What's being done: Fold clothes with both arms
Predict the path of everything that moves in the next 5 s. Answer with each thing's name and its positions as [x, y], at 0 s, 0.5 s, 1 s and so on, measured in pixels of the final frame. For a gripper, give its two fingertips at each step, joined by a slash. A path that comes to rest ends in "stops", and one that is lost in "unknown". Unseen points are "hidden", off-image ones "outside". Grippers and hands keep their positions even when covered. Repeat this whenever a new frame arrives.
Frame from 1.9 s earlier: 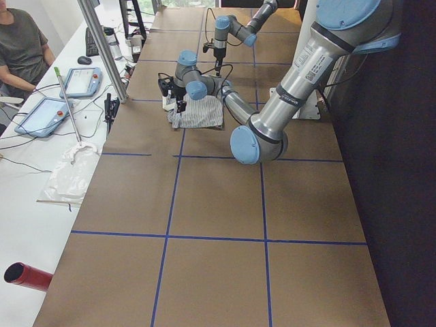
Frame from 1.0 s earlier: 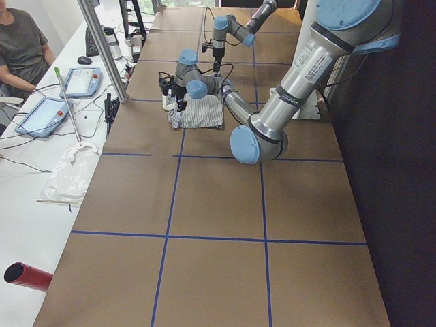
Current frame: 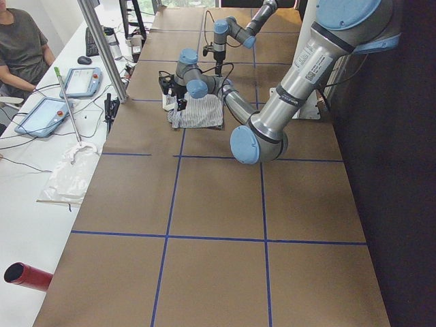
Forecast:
striped shirt: [196, 108] [196, 108] [196, 108] [197, 107] [210, 98] [224, 89] [235, 82] [231, 82] [227, 83] stops
robot's left gripper: [179, 111]/[173, 98] [179, 111]/[173, 97] [179, 111]/[174, 98] [179, 109]/[174, 95] [185, 105]/[179, 91] [195, 102]/[189, 89] [203, 101]/[197, 89] [228, 101]/[220, 91] [243, 108]/[235, 100] [246, 111]/[238, 104] [242, 109]/[241, 109]
robot's right gripper: [219, 80]/[220, 76] [219, 80]/[220, 76] [219, 78]/[219, 77] [221, 73]/[221, 73] [243, 63]/[243, 63] [262, 60]/[262, 60] [270, 61]/[269, 59] [256, 59]/[257, 54] [243, 53]/[245, 49] stops

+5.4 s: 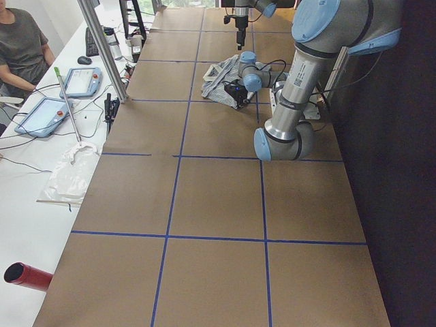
striped shirt: [226, 82] [222, 89] [217, 93] [211, 96] [206, 99] stops
robot's left gripper: [239, 109]/[238, 109] [219, 113]/[219, 112] [194, 115]/[194, 114] [174, 110]/[174, 110] [164, 108]/[164, 108] [158, 112]/[158, 105] [163, 110]/[163, 97] [182, 109]/[181, 96] [197, 111]/[196, 97] [200, 113]/[199, 99] [200, 113]/[200, 100]
robot's right gripper: [240, 51]/[243, 48] [240, 51]/[243, 48] [238, 51]/[241, 48] [236, 52]/[239, 49] [234, 54]/[237, 51] [231, 56]/[233, 52] [226, 65]/[228, 60] [229, 77]/[230, 69] [237, 88]/[236, 78] [238, 92]/[237, 82] [238, 92]/[236, 82]

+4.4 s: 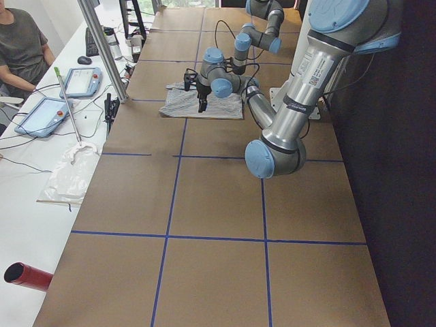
robot's right gripper: [238, 92]/[237, 81] [238, 93]/[236, 82] [237, 91]/[234, 80] [231, 81]/[228, 70] [229, 69]/[226, 59] [226, 82]/[222, 71] [234, 88]/[229, 78] [233, 86]/[229, 75] [228, 72]/[224, 62] [217, 76]/[213, 66] [210, 88]/[207, 78]

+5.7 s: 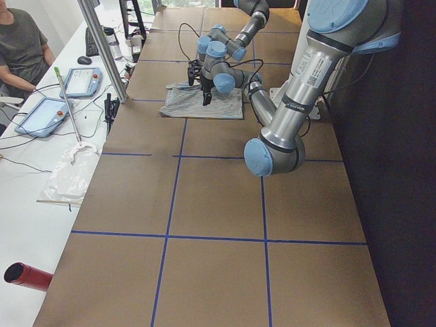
robot's right gripper: [210, 88]/[207, 77] [204, 70]/[199, 60] [194, 71]/[190, 61] [188, 82]/[184, 72] [191, 88]/[187, 78] [191, 89]/[187, 79] [181, 76]/[177, 66] [176, 71]/[173, 61] [179, 86]/[176, 76] [177, 92]/[174, 81] [172, 84]/[168, 73]

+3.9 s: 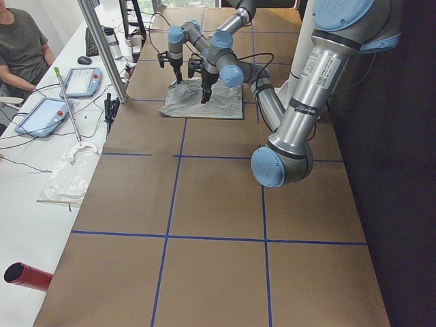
robot's left gripper: [203, 103]/[203, 89] [201, 103]/[202, 89] [201, 103]/[201, 89] [201, 103]/[201, 88] [206, 105]/[204, 90] [222, 109]/[216, 97] [232, 115]/[224, 105] [239, 118]/[230, 109] [244, 119]/[235, 110] [243, 121]/[235, 113] [241, 120]/[236, 115]
robot's right gripper: [180, 84]/[177, 74] [177, 92]/[174, 81] [172, 86]/[169, 75] [167, 77]/[164, 66] [175, 75]/[172, 66] [200, 69]/[199, 61] [212, 65]/[212, 58] stops

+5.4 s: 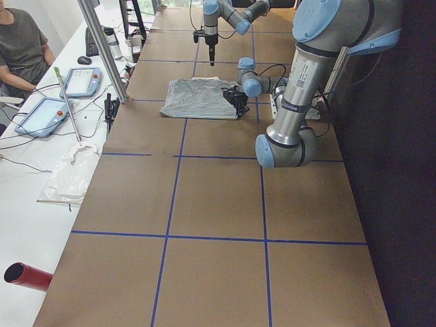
robot's right gripper: [213, 67]/[213, 59] [214, 67]/[214, 59] [219, 75]/[223, 68] [230, 90]/[238, 84] [233, 92]/[242, 85] [232, 93]/[240, 85] [233, 93]/[239, 85] [232, 93]/[238, 85] [232, 93]/[238, 86] [233, 92]/[237, 88] [234, 90]/[234, 90]

